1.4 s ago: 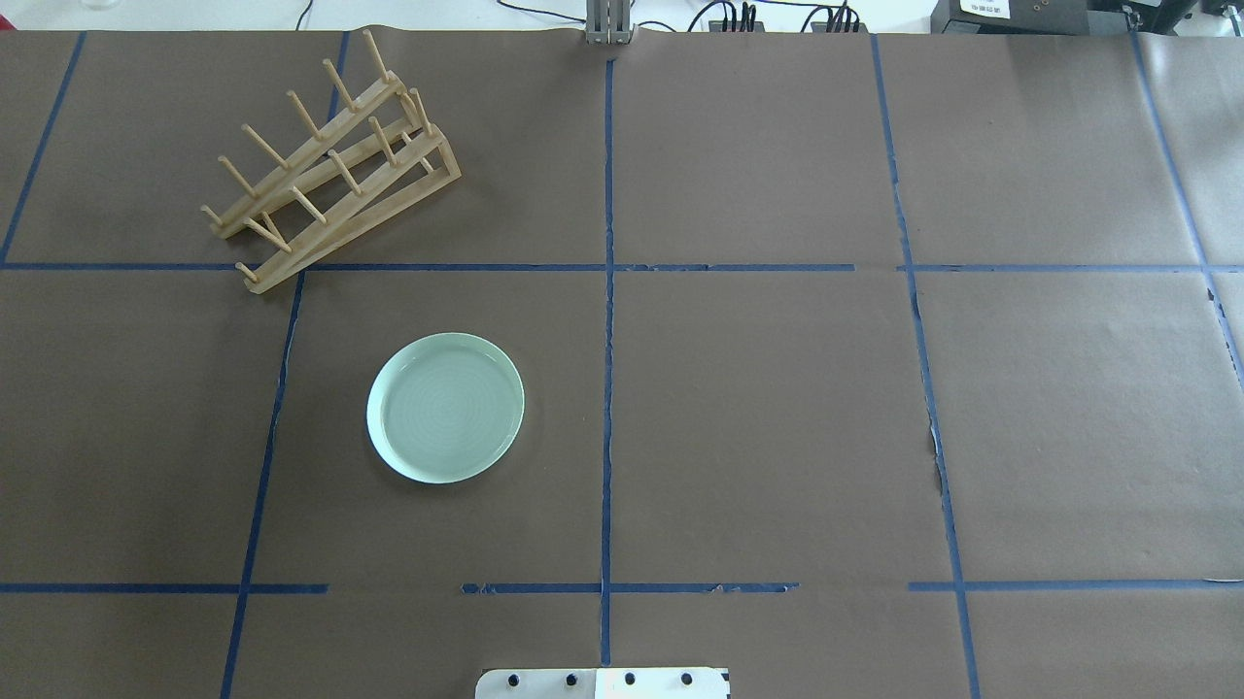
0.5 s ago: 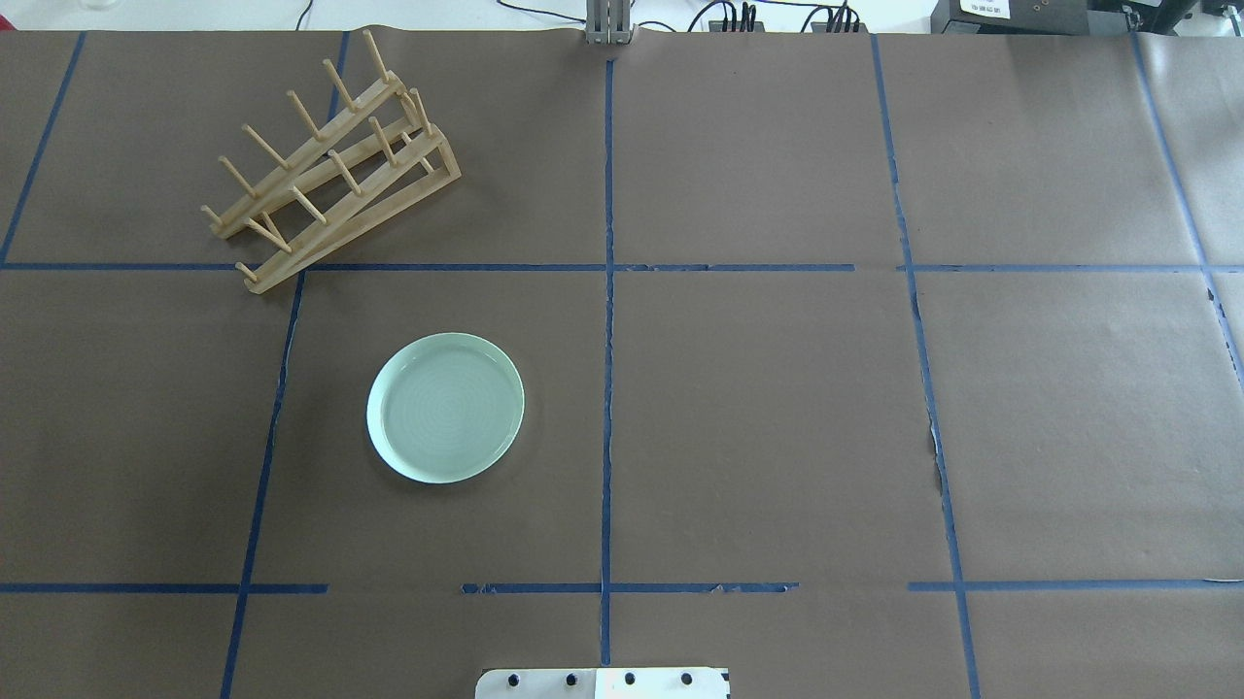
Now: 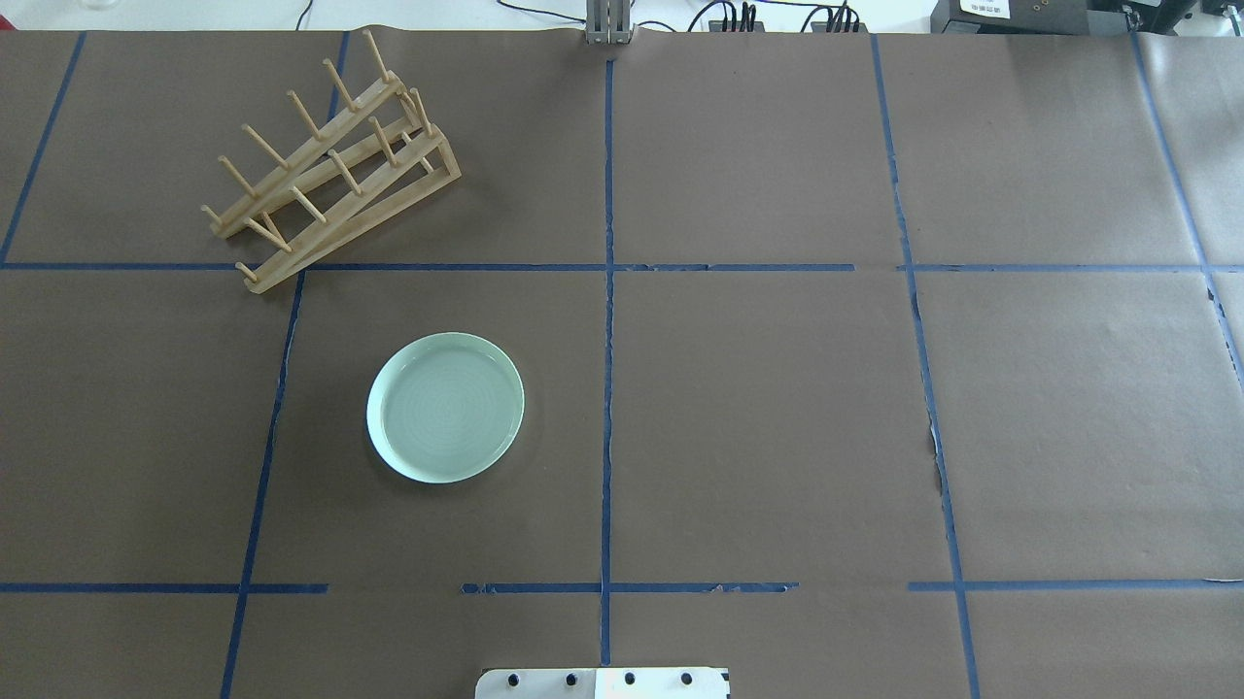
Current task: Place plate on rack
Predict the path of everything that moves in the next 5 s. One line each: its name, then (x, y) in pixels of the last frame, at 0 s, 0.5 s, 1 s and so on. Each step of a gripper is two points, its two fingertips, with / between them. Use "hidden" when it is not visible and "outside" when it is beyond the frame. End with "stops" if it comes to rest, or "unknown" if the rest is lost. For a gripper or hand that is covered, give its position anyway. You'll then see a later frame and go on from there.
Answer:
robot's left gripper: outside outside/(40, 129) (207, 181)/(298, 175) (380, 304)/(464, 296) (460, 387)/(536, 380) (475, 414)/(547, 409) (478, 412)/(547, 408) (488, 413)/(540, 409) (493, 413)/(535, 411) (513, 412)/(520, 412) (514, 406)/(517, 406)

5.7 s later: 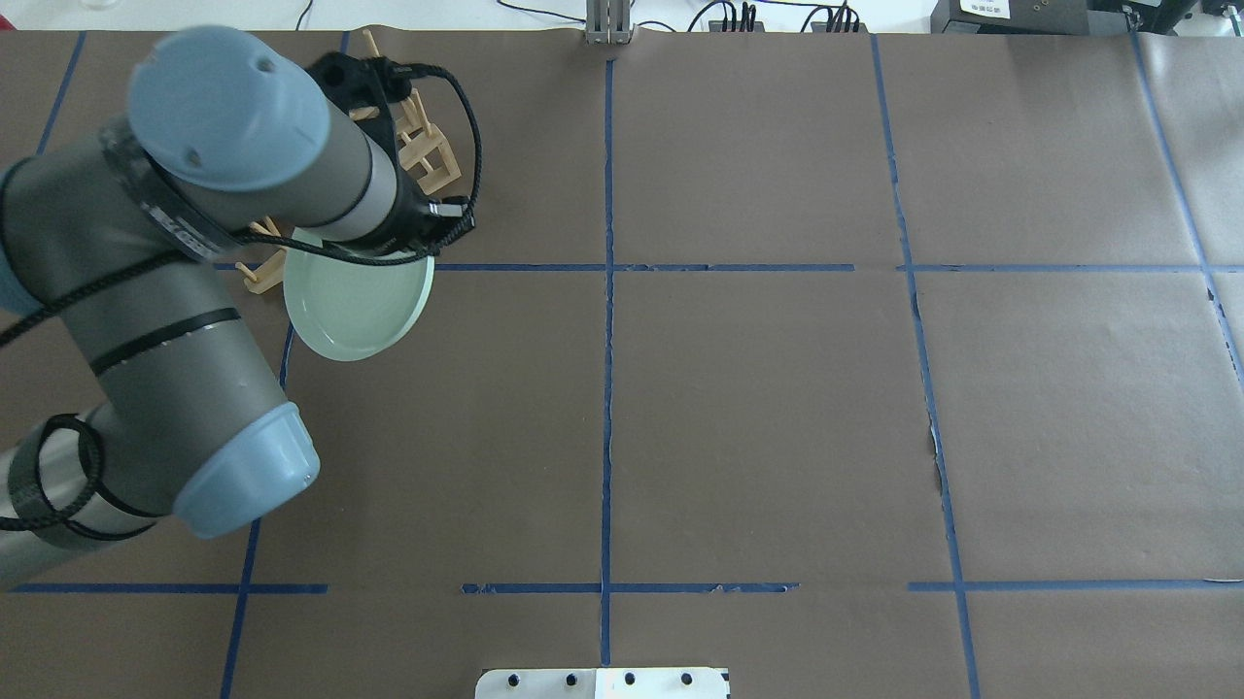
pale green plate: (360, 278) (306, 170) (281, 111) (295, 61) (316, 33) (319, 12) (330, 9) (345, 17) (359, 25) (364, 39) (367, 62)
robot's left gripper: (447, 278)/(449, 278) (376, 133)/(378, 132) (313, 8)/(315, 7) outside outside outside outside outside outside outside outside

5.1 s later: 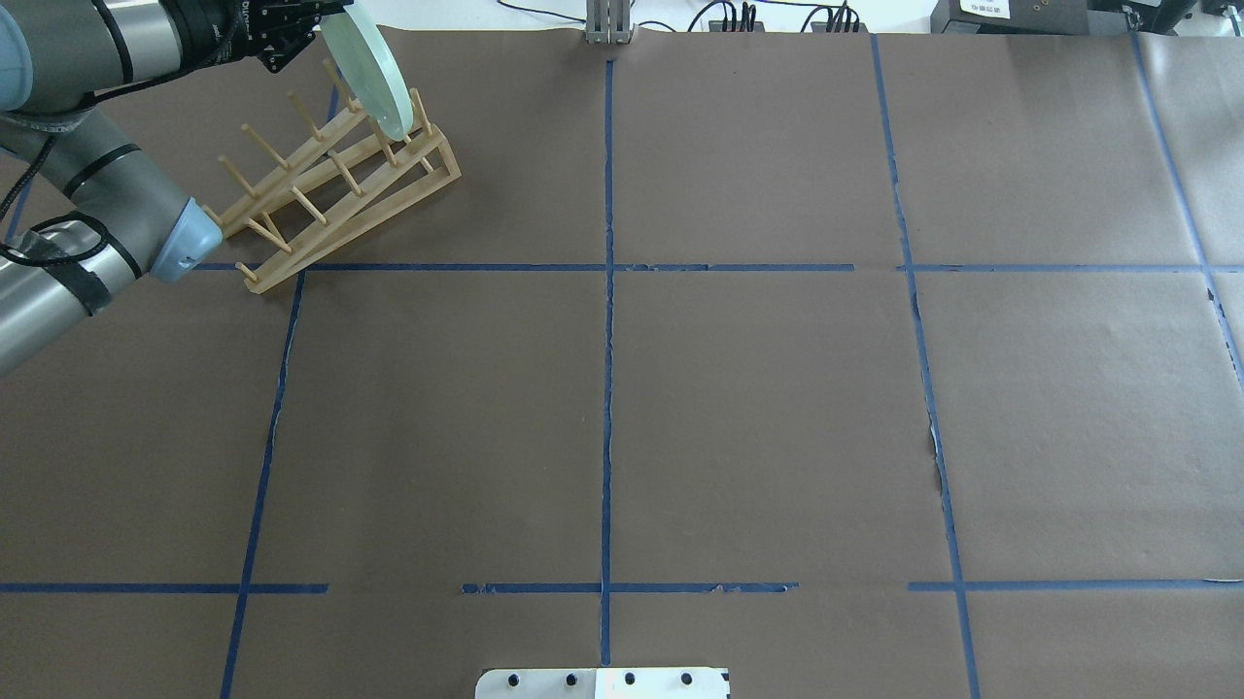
robot's left gripper: outside (358, 11)/(358, 9) (352, 32)/outside (334, 46)/outside (268, 66)/(295, 15) (134, 84)/(183, 61) (8, 105)/(80, 115) outside outside outside outside

